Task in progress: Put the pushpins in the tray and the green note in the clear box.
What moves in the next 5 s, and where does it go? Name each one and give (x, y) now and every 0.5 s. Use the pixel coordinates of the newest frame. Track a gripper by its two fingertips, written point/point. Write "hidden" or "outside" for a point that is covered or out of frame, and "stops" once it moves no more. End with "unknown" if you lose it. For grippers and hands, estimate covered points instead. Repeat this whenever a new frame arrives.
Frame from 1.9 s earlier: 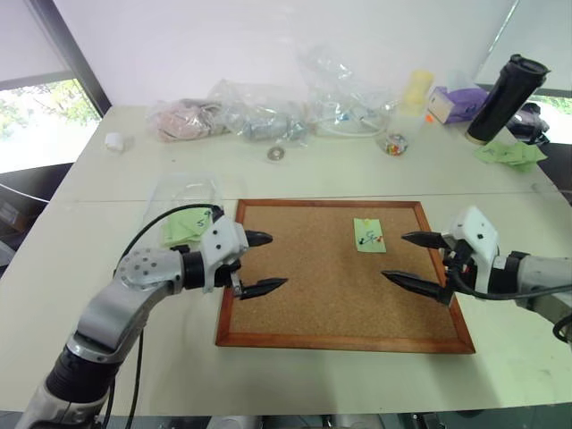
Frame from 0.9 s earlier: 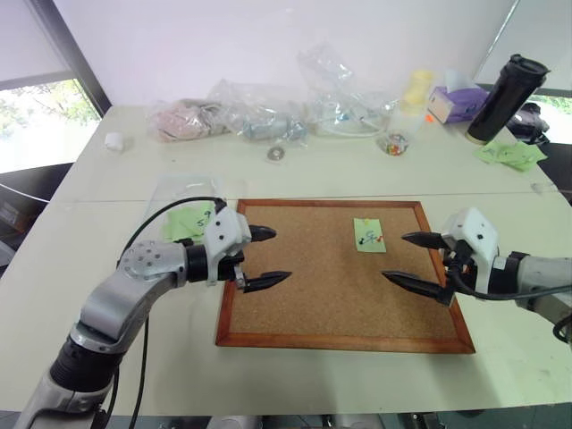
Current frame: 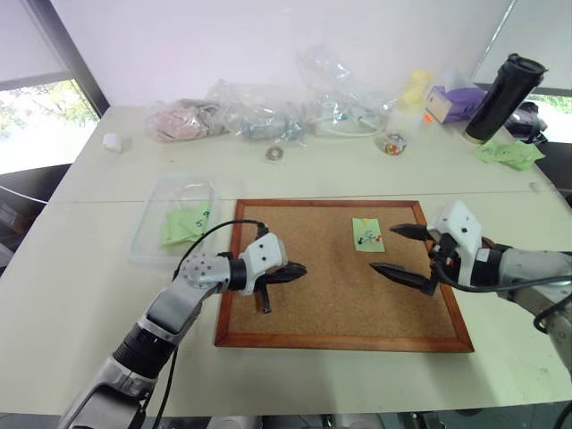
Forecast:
yellow pushpin: (366, 222) (366, 222) (366, 222) (366, 222) hidden hidden hidden (484, 250) hidden hidden hidden
right gripper: (389, 229)/(369, 264) (378, 203)/(353, 225) (372, 210)/(357, 224) (366, 216)/(360, 222) (378, 200)/(376, 202) (444, 210)/(443, 213) (461, 242)/(459, 245) (475, 238)/(449, 243) (437, 231)/(407, 244) (394, 229)/(370, 245) (382, 236)/(376, 240)

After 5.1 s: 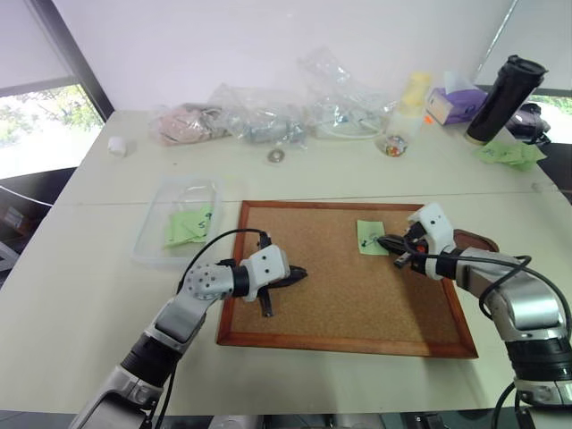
green note: (373, 238) (374, 240) (374, 240) (374, 240) (374, 240) (374, 240) (374, 240) (373, 236) (368, 231) (357, 241) (352, 238)
left gripper: (305, 270)/(307, 273) (307, 272)/(308, 275) (306, 272)/(308, 275) (306, 272)/(308, 275) (306, 272)/(307, 275) (305, 272)/(307, 275) (305, 272)/(307, 275) (305, 272)/(307, 275) (304, 250)/(308, 257) (299, 195)/(308, 210) (337, 193)/(329, 201)
right gripper: (379, 238)/(377, 240) (427, 205)/(425, 207) (451, 210)/(441, 216) (450, 208)/(429, 220) (449, 206)/(417, 223) (405, 220)/(385, 234) (378, 234)/(369, 241) (362, 240)/(360, 242) (359, 237)/(357, 240) (351, 251)/(349, 255) (347, 248)/(345, 252)

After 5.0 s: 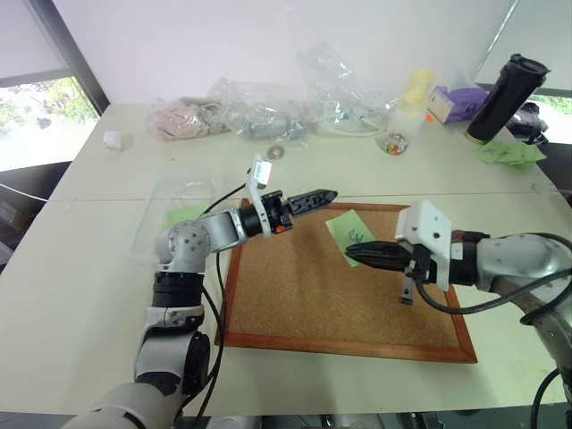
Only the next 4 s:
green note: (352, 238) (346, 240) (336, 240) (320, 240) (252, 198) (232, 190) (219, 201) (193, 214) (189, 223)
left gripper: (337, 193)/(329, 201) (346, 221)/(336, 228) (336, 232)/(334, 234) (316, 221)/(315, 223) (247, 181)/(247, 183) (226, 172)/(226, 175) (212, 182)/(213, 185) (175, 194)/(188, 201) (156, 204)/(187, 216)
right gripper: (347, 248)/(345, 252) (341, 252)/(340, 256) (341, 246)/(340, 251) (389, 214)/(387, 218) (444, 235)/(442, 238) (463, 238)/(449, 247) (416, 225)/(393, 253) (343, 225)/(334, 266) (338, 228)/(331, 272)

